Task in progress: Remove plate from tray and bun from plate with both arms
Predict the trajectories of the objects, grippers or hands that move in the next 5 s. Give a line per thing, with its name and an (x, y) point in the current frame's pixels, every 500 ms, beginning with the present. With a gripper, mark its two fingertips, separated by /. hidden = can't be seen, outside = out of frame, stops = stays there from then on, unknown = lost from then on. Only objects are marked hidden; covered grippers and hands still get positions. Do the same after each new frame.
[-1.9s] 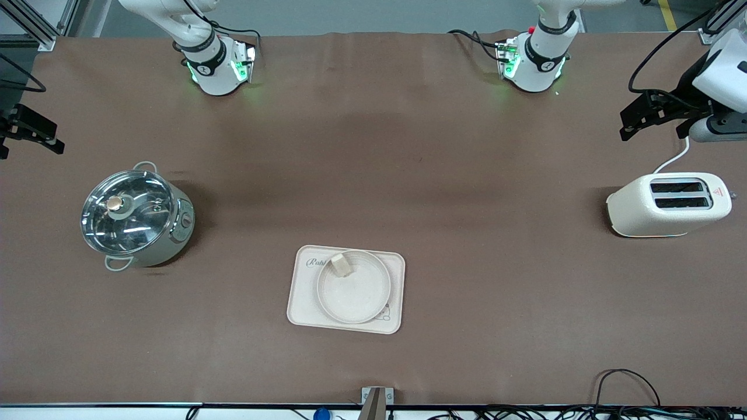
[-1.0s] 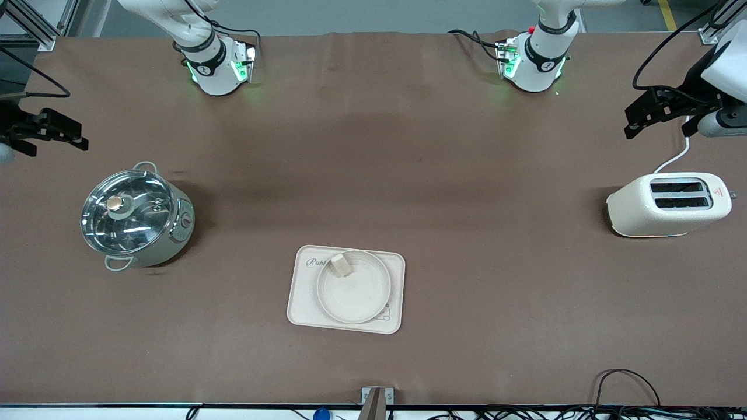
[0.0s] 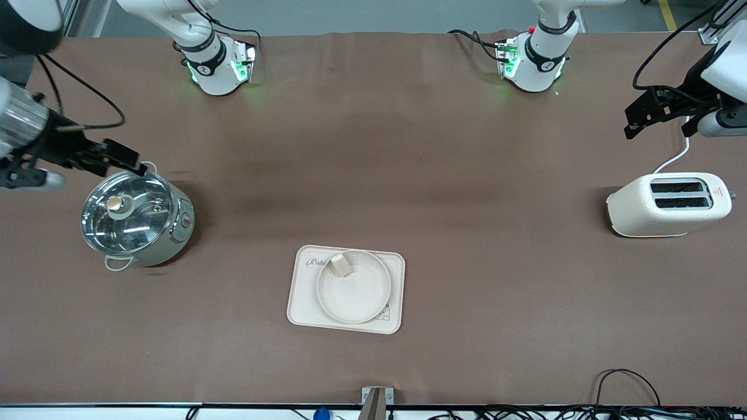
round cream plate: (354, 286) (354, 286) (354, 286) (354, 286) (354, 286) (354, 286) (355, 287) (357, 287) (360, 286) (367, 250) (364, 197)
small white bun: (341, 265) (341, 265) (341, 265) (341, 265) (341, 265) (341, 265) (342, 266) (344, 266) (346, 265) (351, 231) (349, 179)
robot's left gripper: (629, 135)/(682, 133) (629, 136)/(681, 134) (630, 135)/(683, 132) (629, 124)/(682, 122) (628, 123)/(681, 120) (626, 122)/(679, 120) (624, 122)/(676, 120) (616, 125)/(668, 124) (612, 125)/(664, 125) stops
robot's right gripper: (106, 172)/(143, 171) (210, 217)/(241, 220) (267, 252)/(295, 257) (291, 271)/(317, 276) (301, 276)/(321, 280) (312, 278)/(327, 280) (323, 279)/(327, 280) (324, 281)/(327, 282) (328, 281)/(330, 281) (335, 244)/(337, 244) (336, 185)/(338, 185)

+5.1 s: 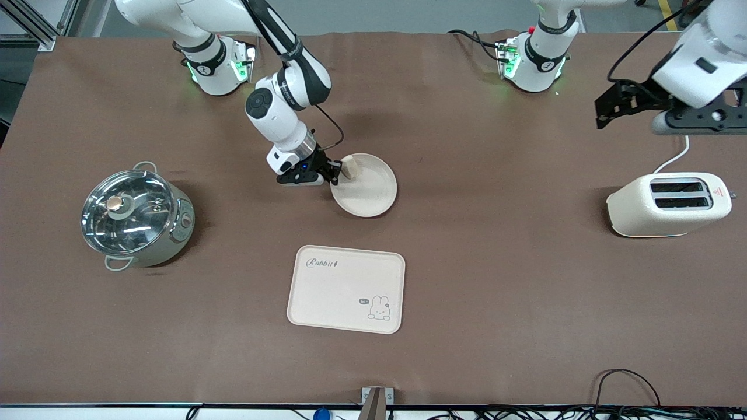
small white bun: (349, 167) (344, 176) (344, 176) (344, 176) (344, 176) hidden hidden hidden hidden hidden (511, 240)
robot's left gripper: (601, 125)/(652, 125) (505, 173)/(549, 169) (418, 208)/(453, 196) (381, 211)/(410, 195) (353, 202)/(377, 184) (342, 191)/(361, 172) (339, 187)/(355, 170) (341, 183)/(350, 173) (350, 191)/(354, 186) (426, 220)/(429, 215) (504, 243)/(507, 239)
robot's right gripper: (333, 183)/(335, 183) (322, 186)/(333, 186) (310, 186)/(335, 187) (251, 197)/(279, 196) (124, 217)/(163, 216) (3, 219)/(51, 224) outside/(39, 192) outside/(49, 174) (0, 143)/(53, 145) (7, 125)/(58, 127) (22, 127)/(73, 127)

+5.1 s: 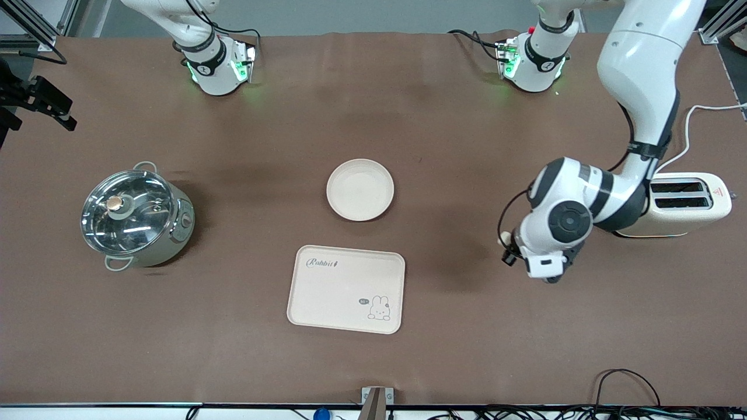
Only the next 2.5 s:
small white bun: (511, 240) (522, 256) stops
robot's left gripper: (509, 247)/(512, 243) (522, 266)/(527, 259) (524, 279)/(543, 260) (566, 252)/(603, 234) (621, 186)/(669, 176) (623, 129)/(672, 125)
robot's right gripper: (22, 127)/(73, 127) (15, 130)/(67, 131) (11, 138)/(63, 139) stops

